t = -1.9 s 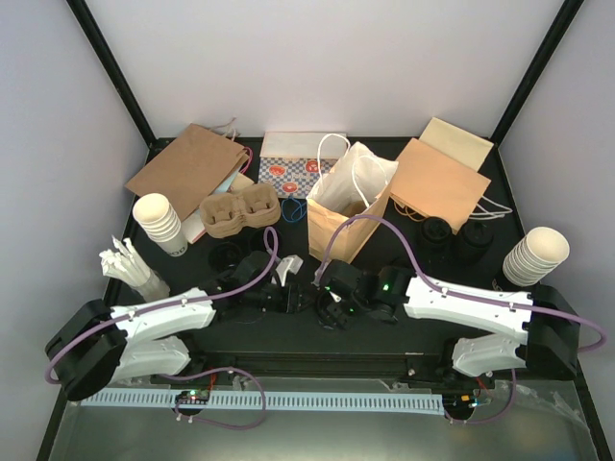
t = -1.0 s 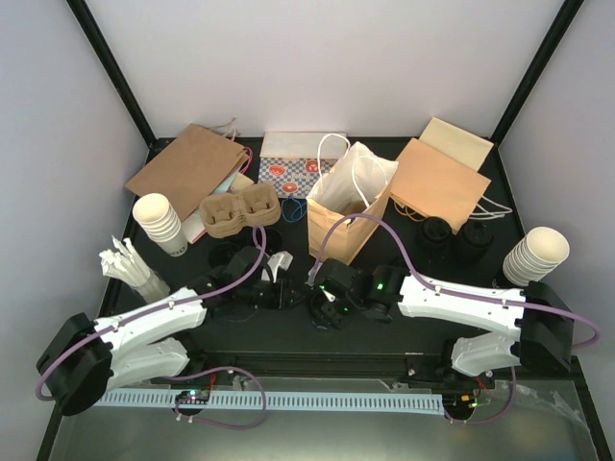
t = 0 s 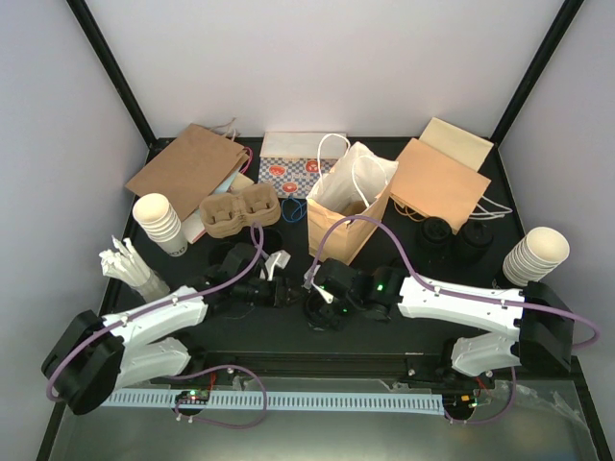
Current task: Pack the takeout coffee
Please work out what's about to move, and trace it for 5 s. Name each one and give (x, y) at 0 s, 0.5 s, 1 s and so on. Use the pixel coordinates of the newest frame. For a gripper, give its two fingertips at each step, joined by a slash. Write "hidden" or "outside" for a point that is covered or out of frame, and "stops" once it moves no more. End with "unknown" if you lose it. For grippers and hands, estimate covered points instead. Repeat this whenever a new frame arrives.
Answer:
robot's left gripper: (299, 297)/(306, 297) (303, 296)/(310, 297) (304, 293)/(313, 293) (308, 290)/(315, 291) (307, 291)/(315, 293) (308, 291)/(315, 292) (304, 289)/(312, 291) (283, 295)/(295, 297) (285, 313)/(292, 314) (296, 313)/(296, 313) (299, 312)/(299, 312)

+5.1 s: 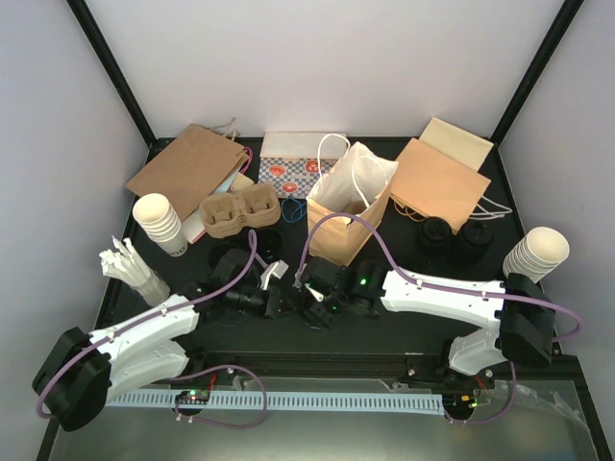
tan paper bag with white handles: (350, 205) (350, 205) (350, 205) (350, 205) (349, 206) (349, 208) (346, 220) (344, 232) (341, 243) (337, 245) (333, 260)
black coffee cup with lid: (314, 308) (315, 308) (323, 297) (337, 279) (361, 257) (388, 234) (390, 225) (391, 216) (392, 207) (358, 253) (340, 284)
brown pulp cup carrier: (350, 223) (350, 223) (350, 223) (350, 223) (349, 224) (349, 226) (347, 236) (344, 247) (342, 258) (337, 259) (333, 259)
robot's left gripper: (299, 311)/(300, 310) (299, 308)/(299, 308) (280, 287)/(286, 288) (268, 241)/(288, 249) (298, 170)/(325, 181) (310, 176)/(333, 185) (321, 183)/(321, 183) (312, 197)/(312, 197) (316, 215)/(316, 215) (315, 215)/(315, 215) (312, 227)/(312, 227)
robot's right gripper: (311, 319)/(326, 299) (312, 318)/(327, 298) (312, 316)/(328, 296) (332, 295)/(352, 276) (364, 258)/(390, 240) (387, 248)/(415, 231) (390, 249)/(417, 231) (402, 233)/(431, 215) (389, 220)/(419, 201) (359, 269)/(378, 242) (341, 309)/(351, 280)

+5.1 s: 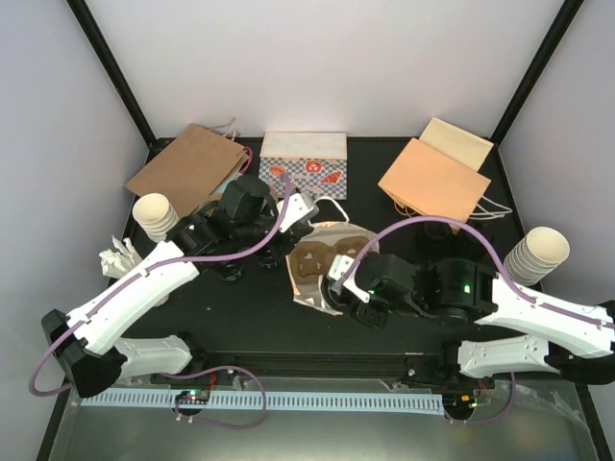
tan paper bag with white handles: (332, 266) (331, 266) (330, 275) (334, 292) (339, 300) (343, 302) (343, 303) stops
black coffee cup with lid: (336, 290) (351, 272) (344, 285) (331, 290) (327, 292) (327, 301) (327, 299) hidden hidden hidden hidden
brown pulp cup carrier: (332, 258) (330, 257) (332, 261) (337, 275) (340, 285) hidden hidden hidden hidden hidden hidden
robot's left gripper: (311, 229)/(311, 229) (310, 236)/(310, 236) (311, 243)/(311, 243) (321, 266)/(321, 266) (322, 270)/(322, 270) (322, 285)/(322, 285) (322, 291)/(323, 291) (324, 294)/(324, 294) (325, 297)/(325, 297) (325, 297)/(325, 297) (327, 288)/(327, 288)
robot's right gripper: (342, 306)/(354, 277) (360, 277)/(379, 251) (342, 304)/(353, 275) (334, 312)/(340, 284) (334, 319)/(336, 293) (332, 321)/(332, 297) (328, 315)/(330, 291) (325, 311)/(328, 287) (324, 311)/(327, 287) stops

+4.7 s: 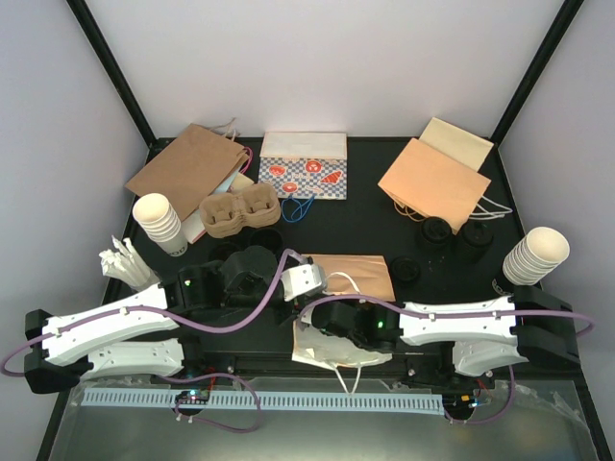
tan paper bag with white handles: (343, 309) (345, 305) (343, 279) (341, 257) (339, 254) (340, 254) (340, 255) (338, 253) (335, 253) (333, 251) (338, 256)
robot's left gripper: (325, 296)/(325, 296) (328, 275)/(328, 276) (326, 243)/(326, 243) (331, 226)/(331, 227) (326, 214)/(327, 215) (319, 198)/(328, 206) (295, 180)/(314, 199) (269, 203)/(290, 222) (265, 217)/(285, 235) stops
robot's right gripper: (322, 308)/(325, 284) (323, 306)/(325, 280) (317, 294)/(320, 269) (315, 289)/(317, 264) (313, 283)/(316, 260) (314, 283)/(317, 260) (314, 284)/(317, 260) (314, 281)/(318, 258) (313, 284)/(317, 260) (313, 280)/(317, 256) (318, 289)/(323, 254)

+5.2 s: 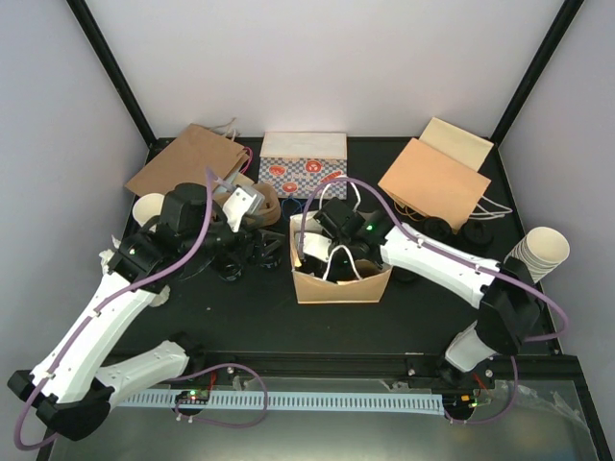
robot's left gripper: (263, 221)/(284, 239) (261, 227)/(284, 246) (244, 226)/(275, 243) (235, 238)/(268, 250) (231, 264)/(263, 272) (236, 258)/(267, 266) (252, 250)/(281, 262) (255, 250)/(283, 264) (253, 258)/(280, 271) stops
robot's right gripper: (317, 285)/(323, 249) (317, 264)/(331, 227) (322, 229)/(353, 198) (361, 224)/(403, 209) (385, 235)/(418, 232) (395, 217)/(432, 217) (517, 211)/(544, 231) (528, 217)/(542, 234) (523, 225)/(534, 239) (530, 230)/(534, 234) (543, 229)/(543, 229)

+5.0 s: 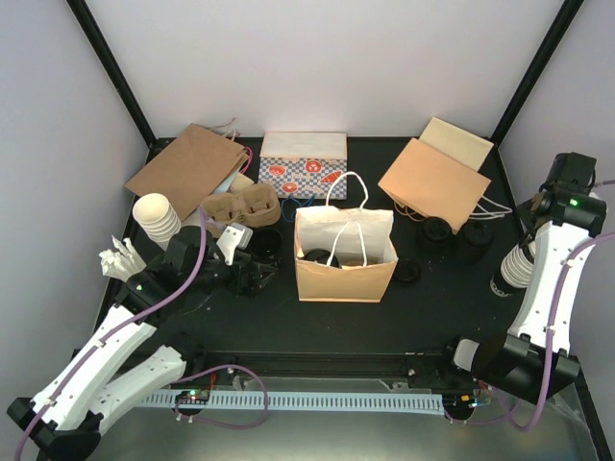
tan paper bag with white handles: (344, 255) (344, 255) (344, 255) (344, 255) (344, 255) (344, 252) (345, 247) (351, 237) (355, 230) stops
black coffee cup with lid: (320, 264) (320, 264) (320, 264) (320, 264) (320, 264) (320, 263) (322, 260) (327, 249) (330, 242) stops
black paper cup with white interior: (540, 242) (514, 226) (487, 214) (437, 266) (413, 301) (396, 300) (381, 297) (381, 288) (376, 289) (364, 303) (362, 304)
robot's left gripper: (250, 258)/(277, 272) (250, 259)/(277, 272) (261, 274)/(286, 283) (279, 302)/(301, 309) (287, 304)/(309, 307) (296, 304)/(318, 306) (301, 299)/(324, 299) (307, 281)/(330, 282) (303, 273)/(328, 276) (293, 276)/(319, 280) (284, 279)/(311, 286)
robot's right gripper: (543, 228)/(543, 228) (564, 208)/(564, 208) (492, 191)/(492, 191) (433, 251)/(433, 251) (409, 288)/(409, 288) (392, 299)/(392, 299) (381, 289)/(381, 289) (382, 273)/(382, 273) (368, 285)/(368, 285) (361, 298)/(361, 298) (352, 300)/(364, 293)

